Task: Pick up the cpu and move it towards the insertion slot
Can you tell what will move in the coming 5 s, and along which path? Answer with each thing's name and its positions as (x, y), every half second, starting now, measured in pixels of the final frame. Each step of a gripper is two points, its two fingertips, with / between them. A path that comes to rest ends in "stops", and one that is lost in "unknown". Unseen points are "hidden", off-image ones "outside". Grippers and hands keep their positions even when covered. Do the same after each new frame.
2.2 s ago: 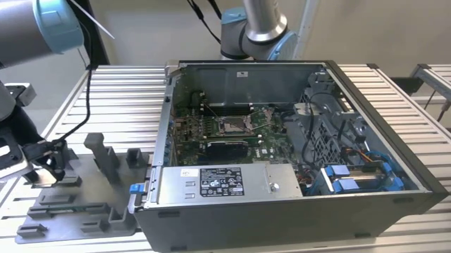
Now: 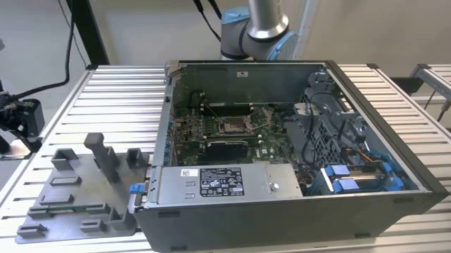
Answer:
square CPU chip: (17, 150) (10, 142) (4, 133) (0, 124) (0, 123) (1, 122) (3, 121) (6, 120) (11, 120) (16, 120) (21, 120)
gripper: (27, 149)/(27, 149) (19, 140)/(19, 140) (11, 131)/(11, 131) (3, 122)/(3, 122) (2, 120)/(2, 120) (3, 120)/(3, 120) (8, 120)/(8, 120) (17, 120)/(17, 120) (26, 119)/(26, 119) stops

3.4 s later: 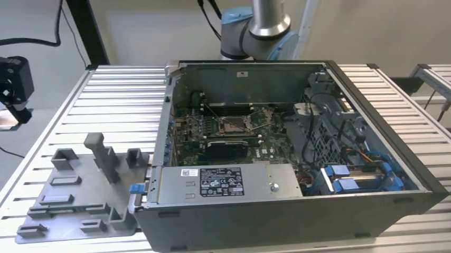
square CPU chip: (5, 120) (10, 120) (15, 120) (20, 120) (24, 119) (31, 119) (40, 119) (49, 119) (60, 118) (70, 118) (80, 118)
gripper: (15, 120)/(15, 120) (24, 119)/(24, 119) (27, 119)/(27, 119) (28, 119)/(28, 119) (34, 119)/(34, 119) (42, 119)/(42, 119) (50, 119)/(50, 119) (60, 118)/(60, 118) (70, 118)/(70, 118) (80, 118)/(80, 118) (90, 118)/(90, 118)

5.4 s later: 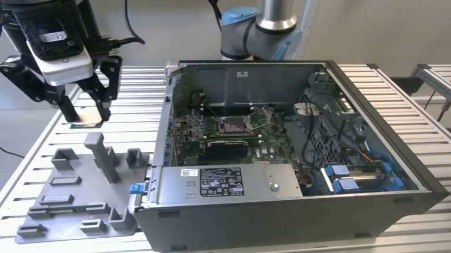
square CPU chip: (87, 117) (96, 117) (106, 117) (116, 116) (124, 116) (131, 116) (140, 116) (150, 115) (161, 115) (171, 115) (181, 114)
gripper: (97, 117)/(97, 117) (106, 117)/(106, 117) (115, 117)/(115, 117) (125, 116)/(125, 116) (133, 116)/(133, 116) (139, 116)/(139, 116) (147, 116)/(147, 116) (157, 115)/(157, 115) (168, 115)/(168, 115) (178, 115)/(178, 115) (187, 115)/(187, 115)

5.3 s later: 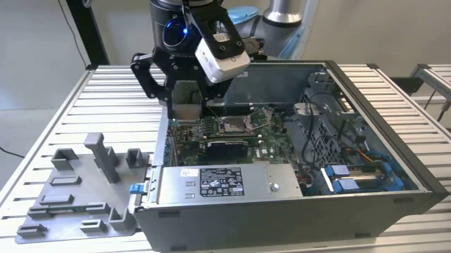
square CPU chip: (187, 114) (196, 113) (204, 113) (209, 113) (214, 113) (219, 113) (223, 112) (230, 112) (237, 112) (244, 112) (245, 112)
gripper: (193, 114)/(193, 114) (202, 114)/(202, 114) (211, 114)/(211, 114) (219, 113)/(219, 113) (224, 113)/(224, 113) (225, 113)/(225, 113) (228, 113)/(228, 113) (234, 113)/(234, 113) (242, 112)/(242, 112) (247, 112)/(247, 112) (248, 112)/(248, 112)

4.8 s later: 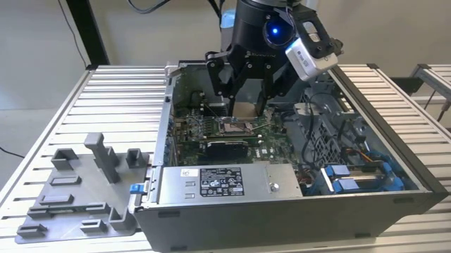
square CPU chip: (245, 112) (245, 112) (244, 111) (244, 110) (243, 106) (243, 104) (242, 102) (242, 100) (241, 98) stops
gripper: (248, 112)/(248, 112) (248, 112)/(248, 112) (248, 112)/(248, 112) (247, 110)/(247, 110) (247, 107)/(247, 107) (246, 105)/(246, 105) (246, 102)/(246, 102) (245, 100)/(245, 100) (245, 99)/(245, 99) stops

